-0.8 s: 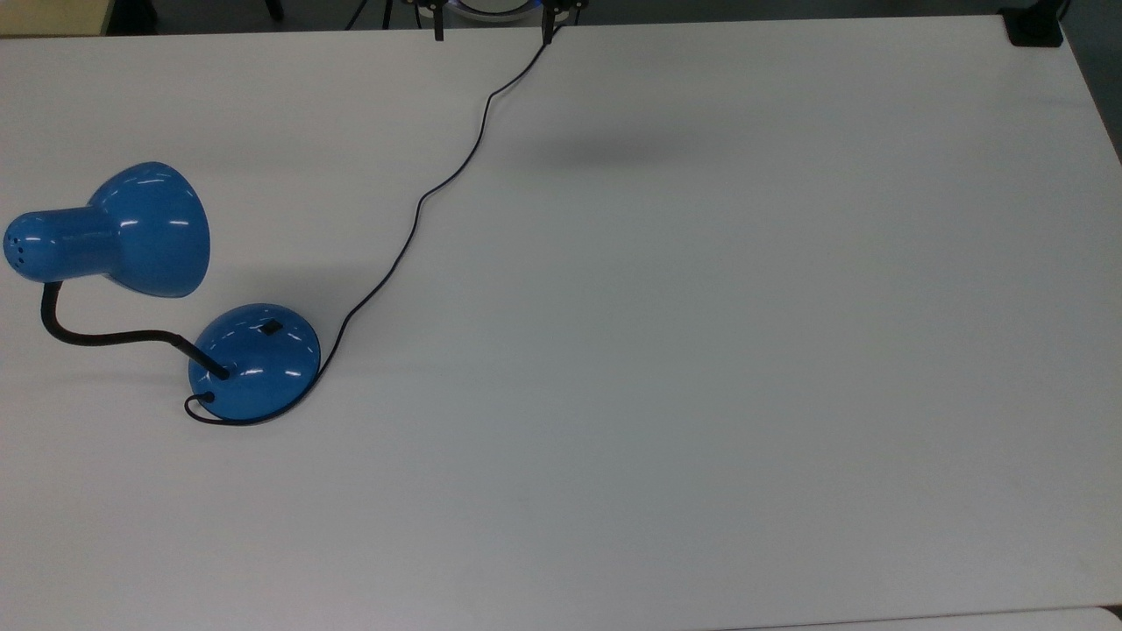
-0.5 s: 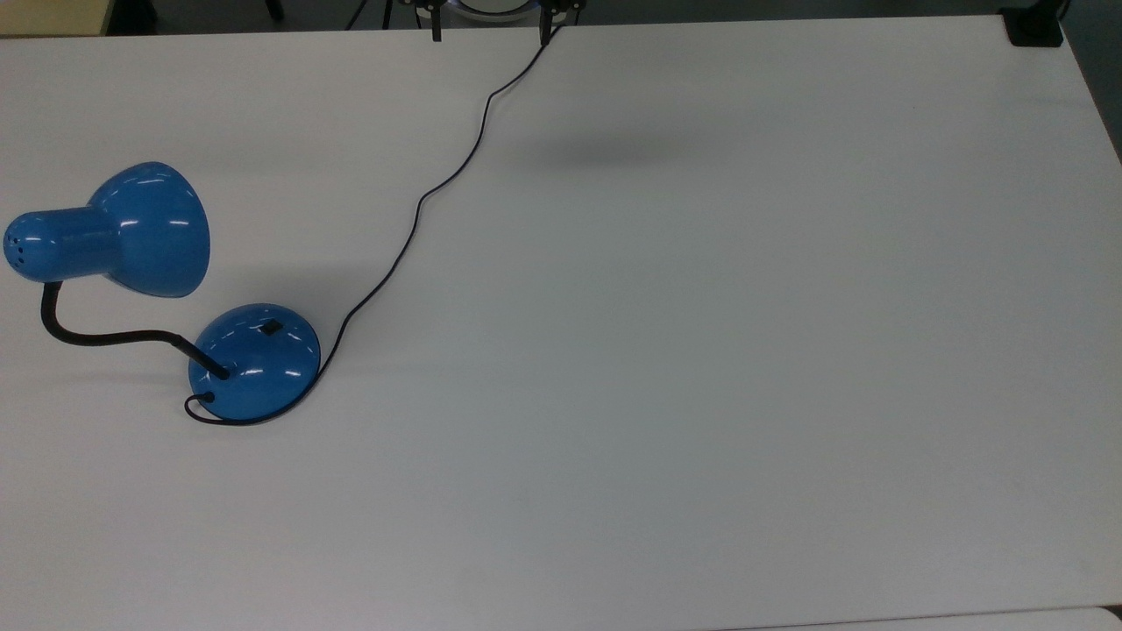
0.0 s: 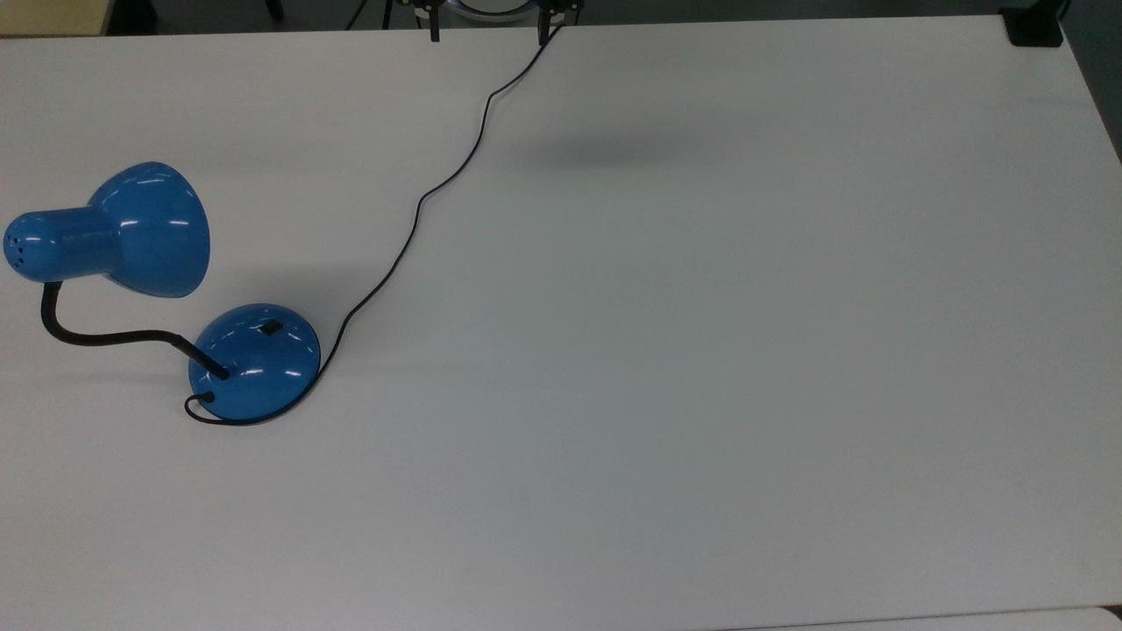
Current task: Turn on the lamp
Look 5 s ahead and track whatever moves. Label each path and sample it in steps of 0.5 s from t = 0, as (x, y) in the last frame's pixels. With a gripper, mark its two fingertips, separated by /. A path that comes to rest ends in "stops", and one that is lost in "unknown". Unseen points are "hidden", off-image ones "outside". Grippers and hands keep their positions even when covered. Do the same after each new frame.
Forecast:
gripper: (437, 34)/(536, 36) (448, 40)/(524, 41) (486, 47)/(487, 47) (479, 56)/(480, 57) (406, 124)/(406, 124) (345, 220)/(346, 220) (306, 282)/(307, 283) (274, 315)/(275, 316) (267, 324)/(267, 324) (266, 332)/(266, 333) (262, 332)/(262, 333)

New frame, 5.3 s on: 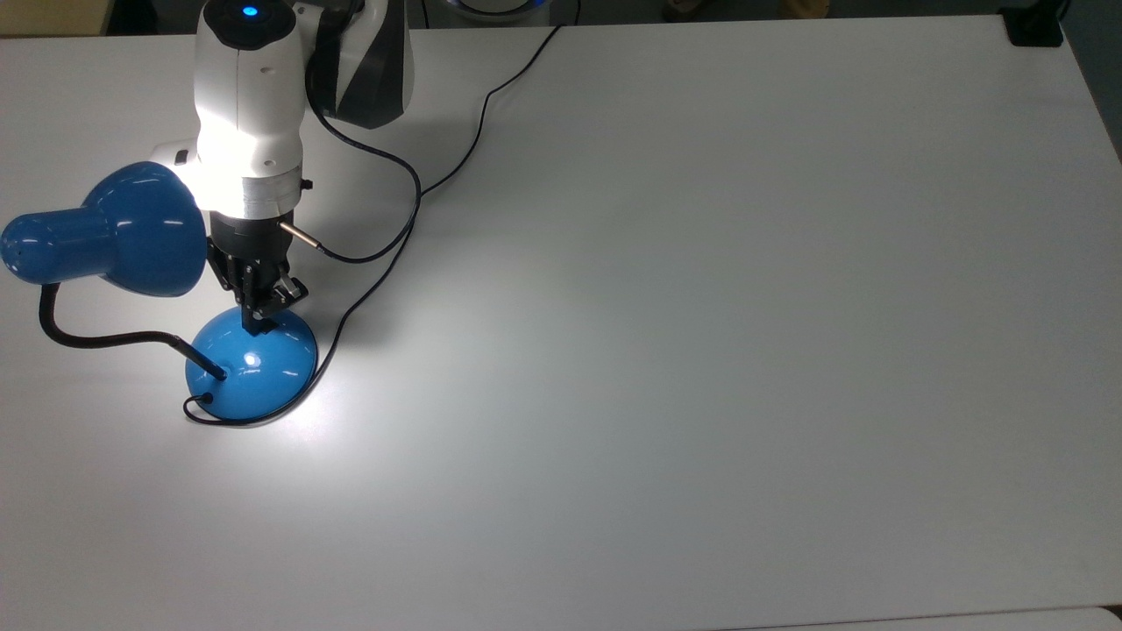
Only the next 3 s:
gripper: (255, 330)/(255, 330) (327, 315)/(328, 315) (440, 271)/(441, 271) (516, 167)/(517, 167) (510, 86)/(512, 86) (493, 57)/(498, 57) (457, 50)/(530, 52)

